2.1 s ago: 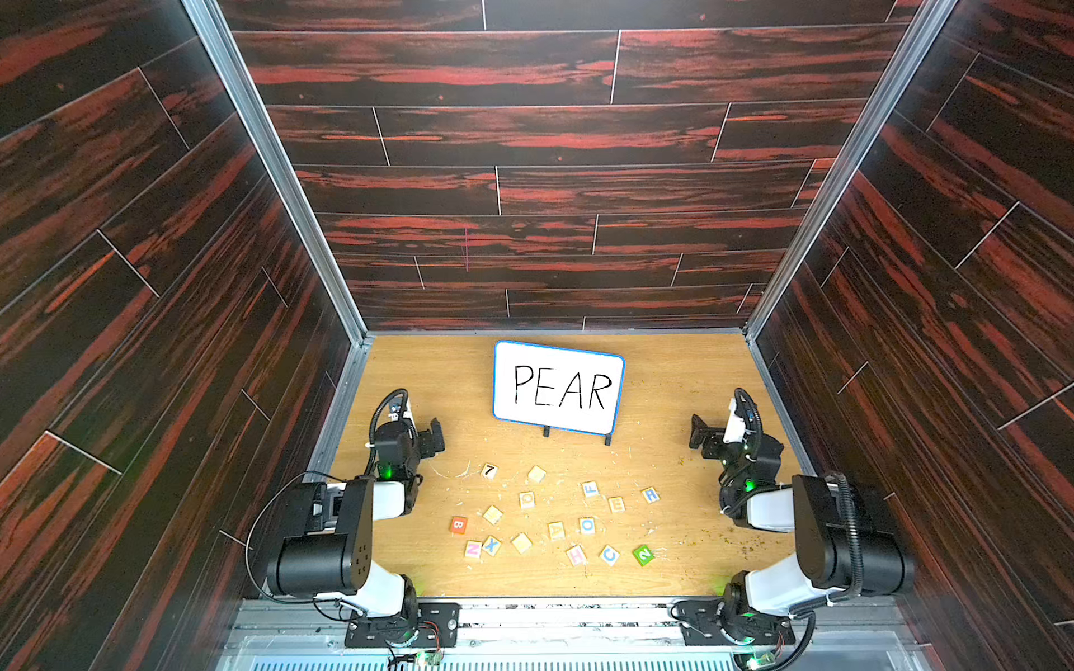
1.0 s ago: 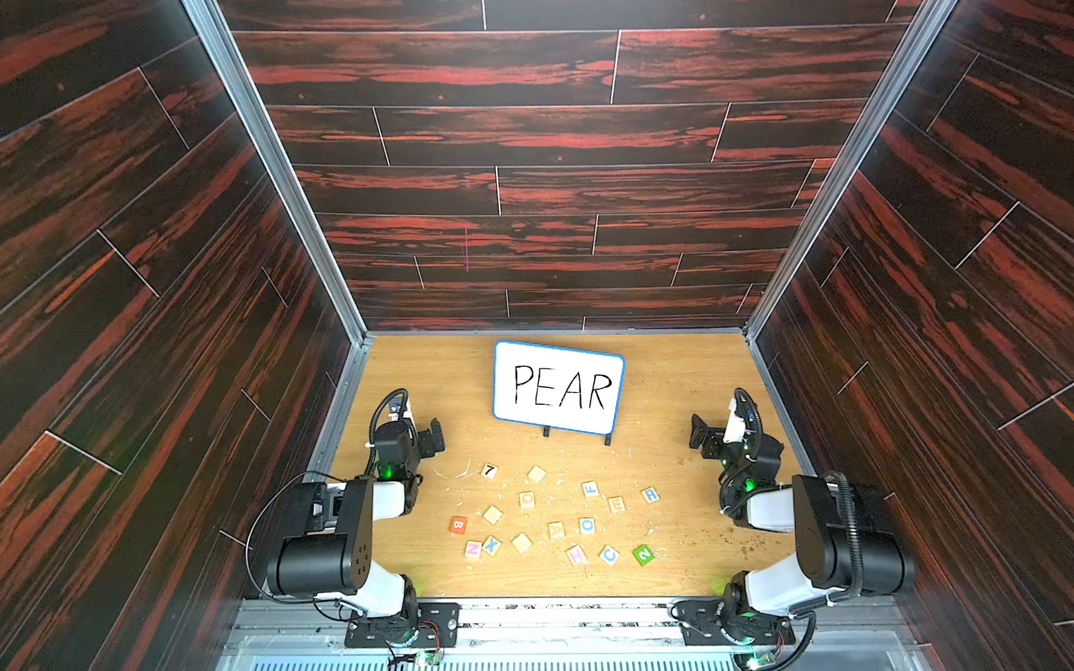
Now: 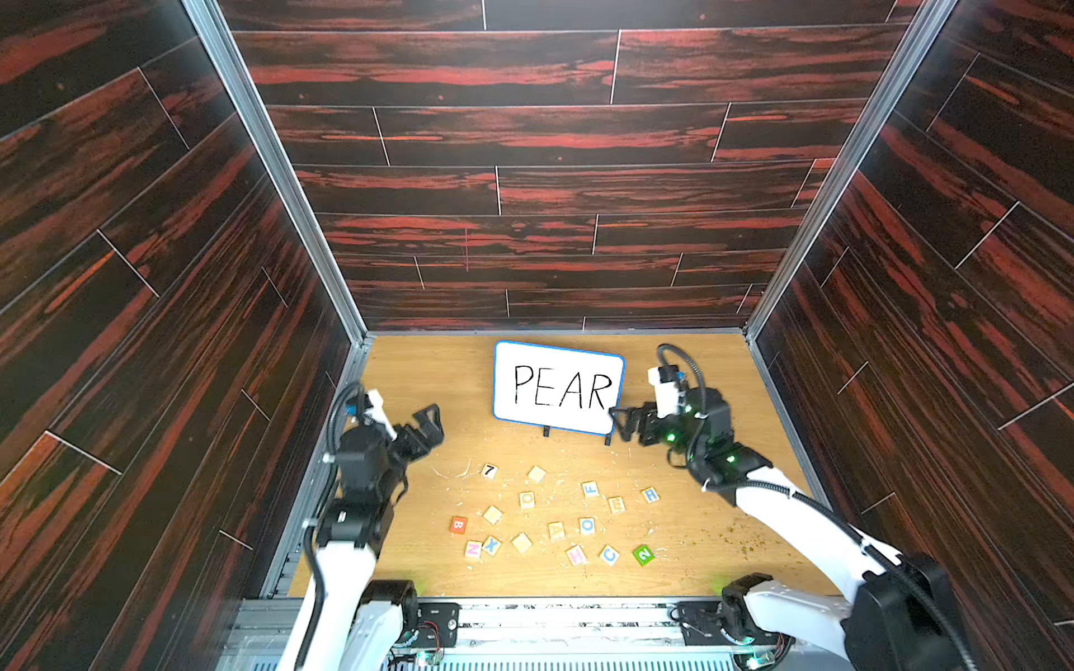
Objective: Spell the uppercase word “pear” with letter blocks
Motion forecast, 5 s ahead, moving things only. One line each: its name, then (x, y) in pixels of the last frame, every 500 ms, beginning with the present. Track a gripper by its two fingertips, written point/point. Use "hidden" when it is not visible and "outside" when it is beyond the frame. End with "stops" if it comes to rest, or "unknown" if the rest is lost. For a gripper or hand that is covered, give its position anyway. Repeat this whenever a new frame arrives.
robot's left gripper: (400, 425)/(436, 407) (457, 463)/(480, 443) (508, 464)/(540, 455) (477, 457)/(517, 444) (410, 490)/(457, 476) (392, 507)/(439, 489) (384, 510)/(430, 490) (383, 510)/(428, 490) (384, 509)/(429, 489) (442, 475)/(488, 466) (484, 456)/(527, 449)
robot's right gripper: (609, 410)/(642, 404) (565, 454)/(595, 453) (570, 464)/(600, 467) (567, 465)/(600, 462) (526, 519)/(554, 497) (509, 539)/(532, 522) (513, 545)/(531, 533) (518, 549)/(530, 541) (528, 523)/(540, 517) (619, 460)/(632, 463) (657, 464)/(668, 470)

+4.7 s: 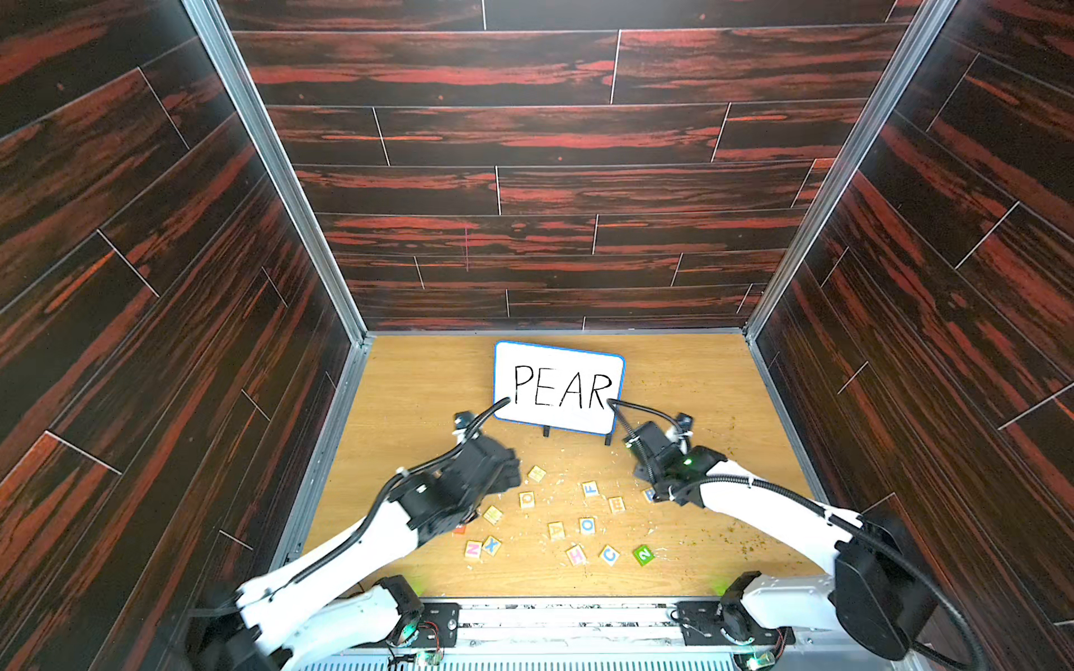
robot's left gripper: (469, 463)/(514, 456) (484, 454)/(528, 448) (481, 452)/(525, 445) (478, 453)/(522, 446) (464, 443)/(509, 437) (483, 448)/(525, 448) (503, 453)/(538, 453) (513, 444)/(543, 444) (514, 427)/(543, 425) (516, 414)/(544, 411) (507, 426)/(536, 423)
robot's right gripper: (651, 462)/(664, 467) (652, 465)/(663, 472) (641, 456)/(659, 469) (626, 460)/(643, 470) (610, 426)/(629, 431) (606, 448)/(623, 451) (605, 450)/(618, 453) (607, 442)/(618, 445) (607, 429)/(617, 433) (609, 414)/(618, 418) (617, 426)/(634, 432)

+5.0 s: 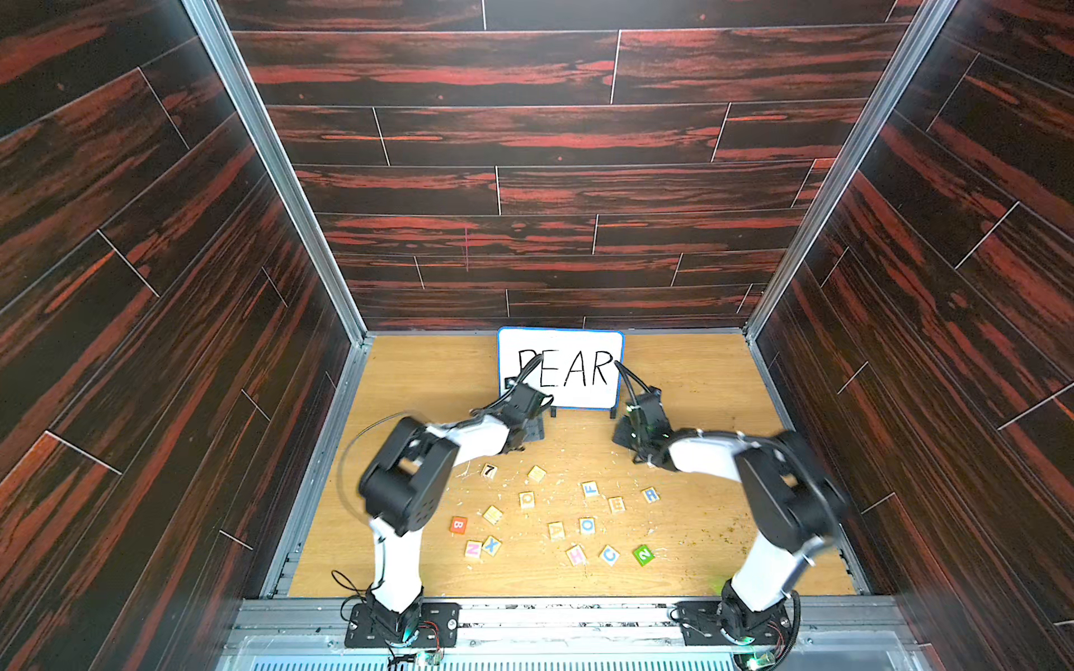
robot's left gripper: (507, 426)/(536, 423) (497, 433)/(531, 430) (487, 446)/(523, 444) (480, 449)/(517, 446) (469, 449)/(508, 445) (454, 457)/(494, 451) (439, 464)/(481, 457) (434, 467)/(477, 460) (431, 471)/(474, 463) (447, 468)/(489, 461) (471, 459)/(511, 454)
robot's right gripper: (617, 426)/(634, 432) (632, 438)/(660, 442) (641, 454)/(664, 456) (645, 455)/(657, 456) (610, 447)/(622, 448) (562, 432)/(574, 433) (547, 435)/(558, 436) (542, 435)/(556, 437) (541, 434)/(560, 436) (578, 442)/(600, 443) (612, 490)/(634, 489)

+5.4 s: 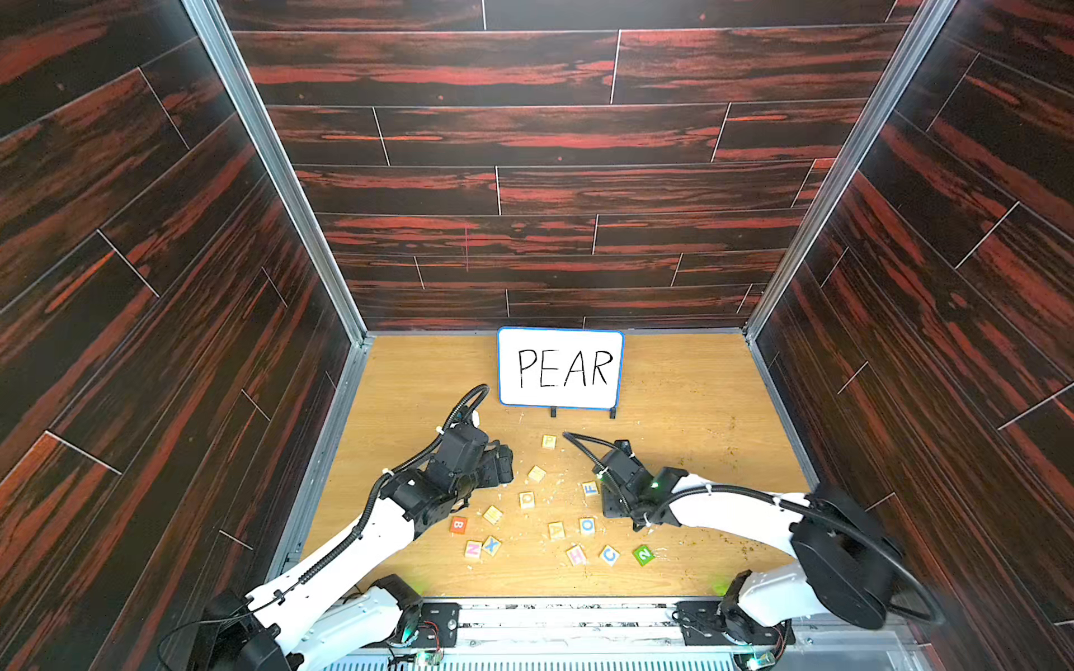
robot's left gripper: (471, 459)/(511, 454) (474, 461)/(513, 457) (474, 461)/(513, 456) (472, 460)/(512, 456) (465, 456)/(506, 451) (461, 455)/(502, 450) (459, 458)/(500, 453) (457, 458)/(499, 453) (446, 460)/(488, 454) (438, 472)/(479, 463) (434, 478)/(476, 469)
robot's right gripper: (605, 499)/(626, 497) (608, 506)/(625, 505) (613, 494)/(625, 494) (584, 441)/(597, 441) (564, 438)/(575, 438) (562, 440)/(573, 441) (558, 439)/(572, 441) (560, 440)/(578, 442) (550, 477)/(572, 474) (538, 521)/(560, 515) (546, 532)/(567, 527)

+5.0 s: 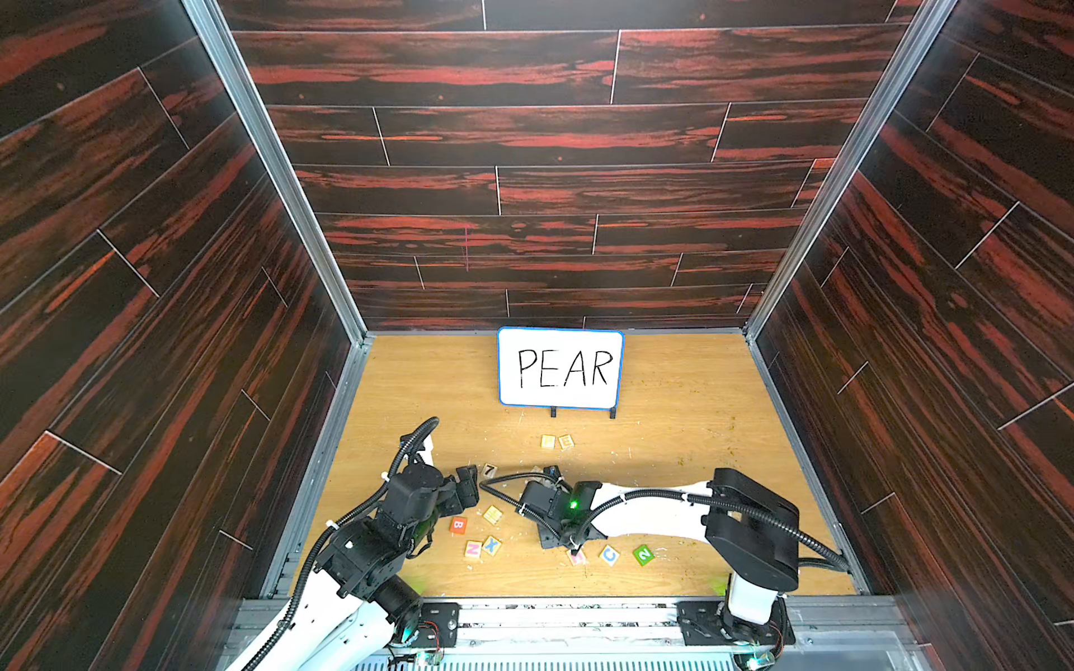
robot's right gripper: (546, 532)/(567, 527) (551, 532)/(564, 528) (573, 479)/(586, 475) (590, 441)/(600, 436) (581, 440)/(590, 433) (576, 446)/(584, 438) (571, 451)/(579, 442) (573, 459)/(587, 445) (581, 459)/(597, 449) (584, 455)/(601, 445) (584, 439)/(601, 430)

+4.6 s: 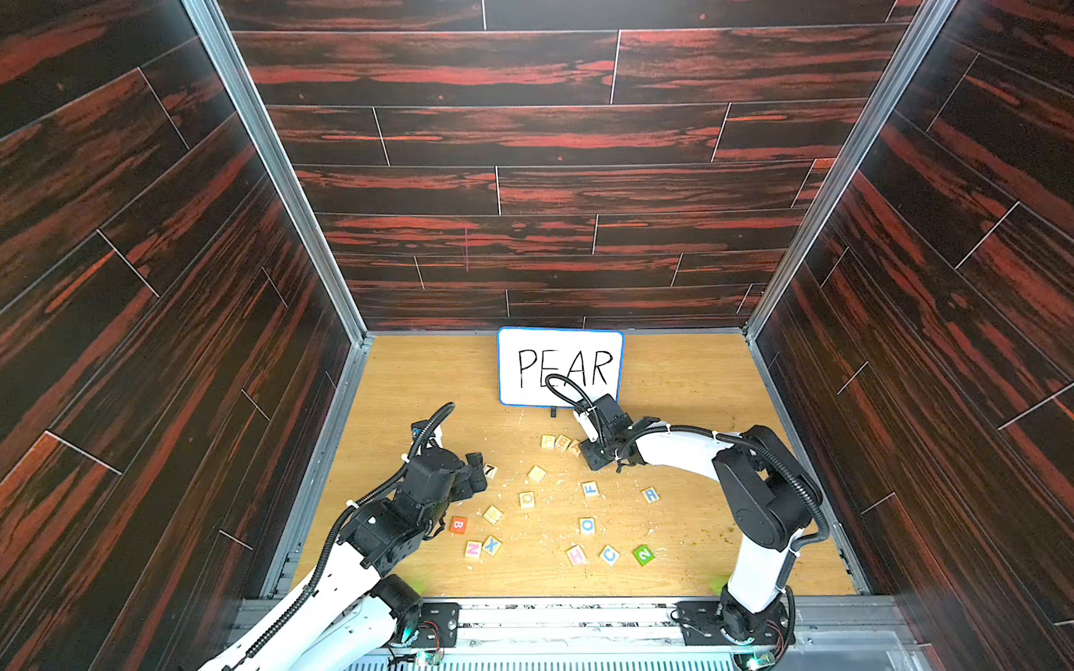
robot's left gripper: (438, 467)/(480, 457) (433, 468)/(476, 457) (412, 479)/(457, 464) (413, 480)/(458, 466) (434, 474)/(478, 463) (428, 477)/(473, 465) (423, 480)/(468, 468) (421, 480)/(467, 468) (425, 481)/(470, 470) (432, 476)/(477, 465) (431, 476)/(476, 465)
robot's right gripper: (584, 454)/(601, 444) (585, 438)/(603, 429) (527, 467)/(548, 457) (588, 472)/(613, 471) (627, 483)/(654, 487) (616, 484)/(642, 487) (608, 477)/(634, 479) (599, 482)/(624, 484) (639, 486)/(665, 494) (638, 495)/(664, 495) (637, 498)/(655, 498)

